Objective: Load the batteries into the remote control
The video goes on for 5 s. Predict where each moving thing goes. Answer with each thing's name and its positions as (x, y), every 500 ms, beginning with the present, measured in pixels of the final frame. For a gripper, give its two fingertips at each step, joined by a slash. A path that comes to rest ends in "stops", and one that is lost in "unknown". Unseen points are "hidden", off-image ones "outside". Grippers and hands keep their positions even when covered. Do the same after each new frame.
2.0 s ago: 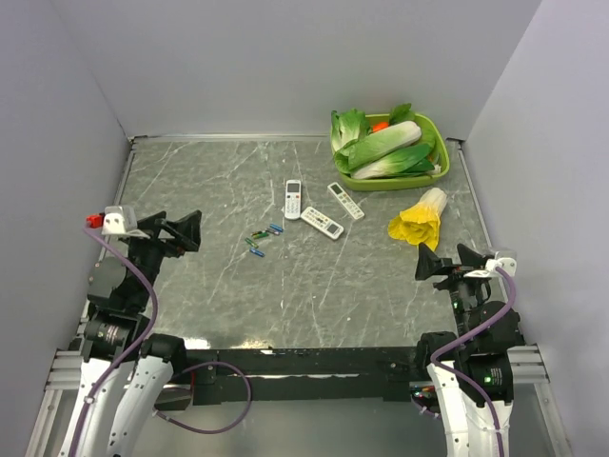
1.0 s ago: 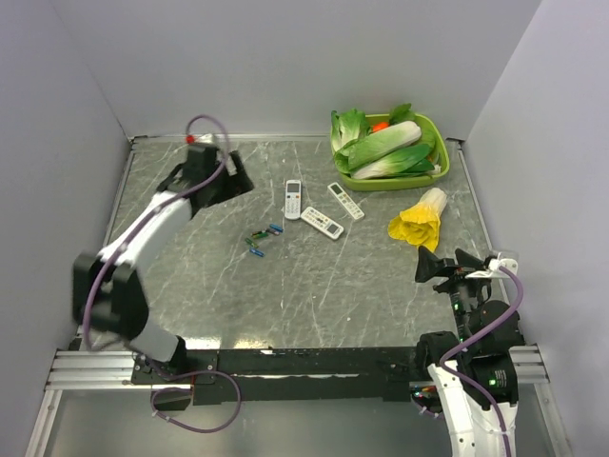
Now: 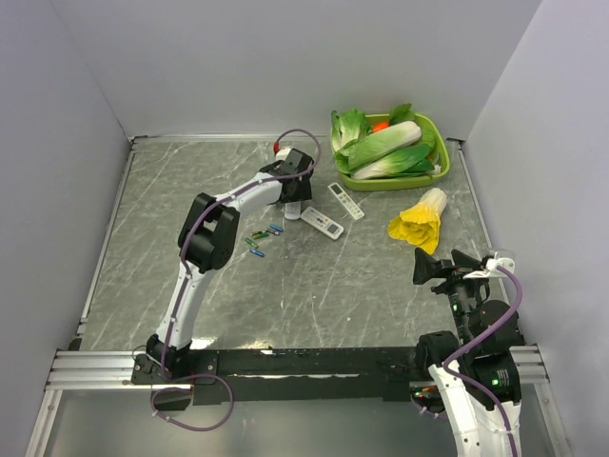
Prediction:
white remote control: (293, 199) (286, 203) (275, 191) (281, 220) (285, 239) (288, 254) (293, 258) (298, 257) (301, 257) (306, 259) (311, 262)
robot's left gripper: (274, 201)/(301, 198) (277, 202)/(291, 201) (270, 192)/(284, 188) (284, 221)/(292, 215) (283, 240)/(288, 233) (290, 256)/(295, 251) (297, 257)/(301, 252) (301, 256)/(305, 252) (290, 257)/(301, 252) (276, 255)/(300, 265) (281, 268)/(311, 285)
robot's right gripper: (418, 247)/(452, 248) (417, 247)/(451, 248) (409, 252)/(442, 247) (364, 259)/(385, 244) (323, 275)/(336, 253) (310, 249)/(325, 237) (306, 239)/(314, 249) (298, 237)/(300, 248) (302, 238)/(302, 245) (314, 241)/(317, 252) (318, 244)/(321, 256)

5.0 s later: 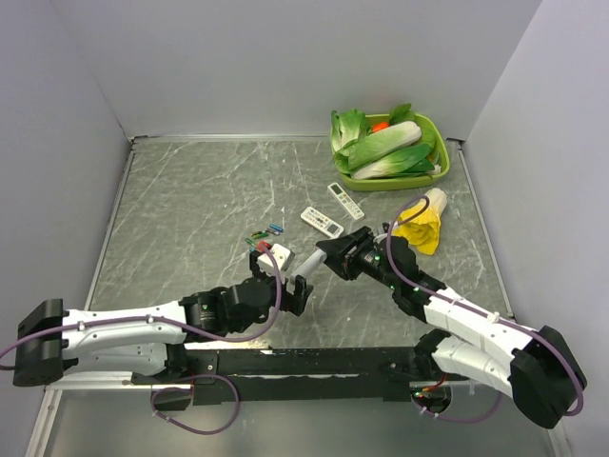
white remote control: (311, 262) (312, 262) (308, 253) (297, 240) (297, 251) (300, 254) (298, 257) (299, 247) (297, 236) (291, 236) (289, 234)
white battery cover: (319, 255) (320, 255) (317, 245) (307, 233) (309, 246) (312, 251) (309, 255) (304, 249) (293, 229) (288, 227) (286, 225)
robot's left gripper: (281, 268)/(311, 285) (293, 264)/(313, 274) (302, 268)/(309, 272) (288, 251)/(296, 255) (284, 264)/(291, 267) (286, 267)/(293, 270) (284, 268)/(291, 271) (273, 243)/(300, 255) (271, 248)/(292, 253) (281, 243)/(294, 248) (285, 248)/(298, 252)
robot's right gripper: (318, 244)/(321, 256) (319, 243)/(322, 255) (320, 241)/(327, 258) (324, 257)/(344, 234) (321, 276)/(331, 239) (313, 274)/(318, 237) (312, 264)/(314, 245) (307, 266)/(313, 247) (296, 260)/(309, 247) (289, 262)/(304, 252) (287, 261)/(302, 251)

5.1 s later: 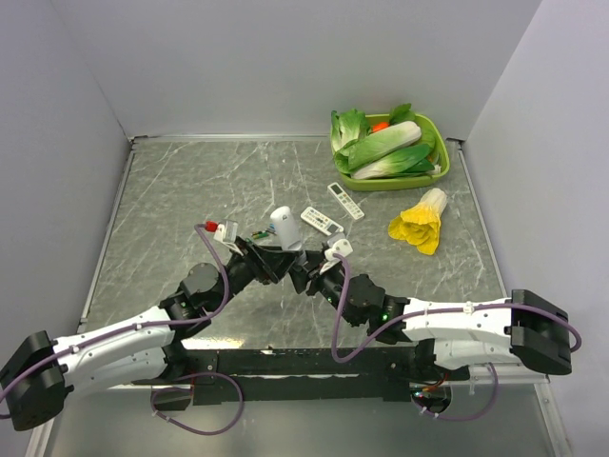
white remote control: (288, 234) (284, 237) (277, 243) (285, 262) (293, 269) (296, 270) (296, 270) (294, 274) (294, 280) (290, 282) (274, 271)
white battery cover: (285, 225) (282, 226) (274, 232) (286, 254) (295, 261) (298, 263) (298, 262) (297, 267) (300, 271) (307, 270) (321, 271)
robot's left gripper: (286, 247)/(298, 251) (292, 247)/(297, 248) (284, 254)/(288, 255) (286, 276)/(290, 279) (293, 282)/(297, 285) (297, 283)/(300, 287) (297, 284)/(300, 287) (293, 287)/(297, 290) (293, 291)/(296, 294) (289, 293)/(293, 295) (274, 279)/(279, 280)
robot's right gripper: (285, 260)/(300, 251) (283, 261)/(298, 252) (282, 276)/(307, 252) (300, 285)/(316, 249) (296, 285)/(302, 253) (297, 281)/(302, 252) (298, 278)/(301, 256) (299, 268)/(300, 262) (305, 265)/(305, 265) (313, 261)/(313, 261) (327, 259)/(327, 259)

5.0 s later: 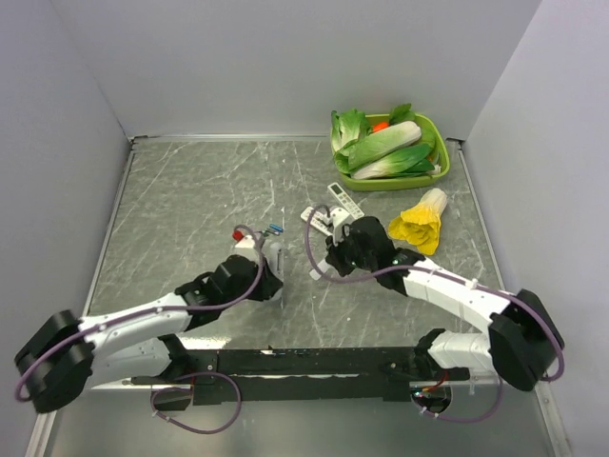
white remote control: (275, 271) (239, 254) (232, 256) (238, 261) (236, 264) (235, 266) (236, 265) (241, 265) (256, 268) (272, 268) (276, 264)
white battery cover: (321, 270) (325, 277) (319, 283) stops
blue battery: hidden (257, 252) (257, 252) (257, 252) hidden hidden hidden (276, 259) (301, 256) (302, 261) (288, 261)
robot's left gripper: (275, 282)/(280, 282) (247, 265)/(251, 265) (240, 268)/(245, 269) (248, 271)/(252, 272) (243, 274)/(247, 275) (242, 276)/(246, 276) (242, 275)/(246, 276) (248, 276)/(251, 277) (265, 279)/(268, 281) (277, 278)/(281, 280) (284, 274)/(286, 275)
robot's right gripper: (327, 259)/(327, 259) (334, 273)/(335, 273) (327, 258)/(354, 250) (299, 243)/(321, 229) (256, 252)/(268, 237) (255, 261)/(263, 250) (258, 255)/(258, 254) (287, 272)/(287, 272) (309, 253)/(309, 253) (306, 267)/(306, 267) (291, 267)/(291, 267)

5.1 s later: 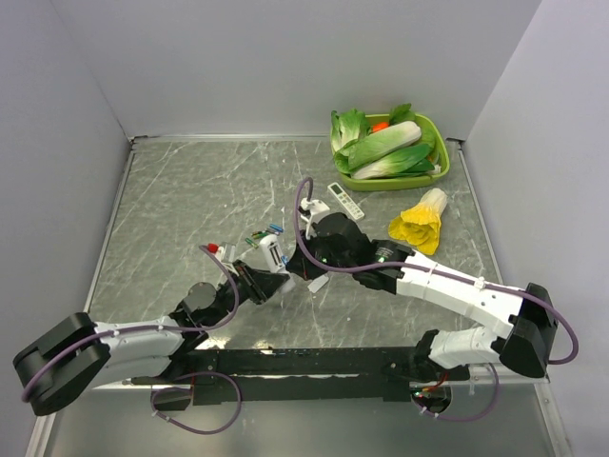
blue battery: (285, 261) (280, 258) (277, 256) (276, 254) (274, 253) (272, 251) (270, 251) (267, 249) hidden hidden hidden
robot's right gripper: (289, 266)/(289, 266) (285, 266)/(285, 266) (282, 260)/(282, 260) (280, 261)/(280, 261) (277, 260)/(277, 260) (276, 258)/(276, 258) (274, 256)/(274, 256) (270, 256)/(273, 255) (265, 256)/(273, 252) (256, 261)/(276, 249) (274, 256)/(289, 235)

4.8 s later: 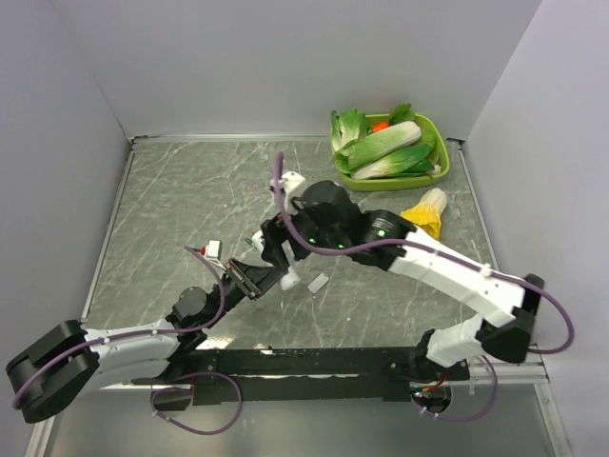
white remote control: (276, 261) (273, 261) (276, 263) (279, 266) (280, 268) (280, 268) (278, 268) (276, 270) (279, 277) (282, 273) (283, 270)
blue battery: hidden (268, 251) (270, 253) (274, 256) (275, 257) (274, 257) (272, 257) (270, 259) hidden (278, 261) (278, 260)
robot's left gripper: (286, 268)/(286, 267) (284, 269)/(284, 268) (286, 273)/(286, 272) (288, 277)/(289, 276) (289, 276)/(289, 275) (288, 276)/(289, 275) (287, 277)/(288, 276) (285, 279)/(286, 278) (288, 286)/(289, 286) (288, 283)/(289, 282) (290, 280)/(290, 280)
robot's right gripper: (263, 255)/(285, 235) (285, 272)/(290, 246) (281, 268)/(278, 252) (277, 269)/(274, 253) (278, 271)/(274, 257) (275, 266)/(273, 257) (273, 264)/(272, 257) (271, 267)/(270, 263) (261, 273)/(261, 273) (259, 271)/(258, 263) (279, 250)/(289, 219)

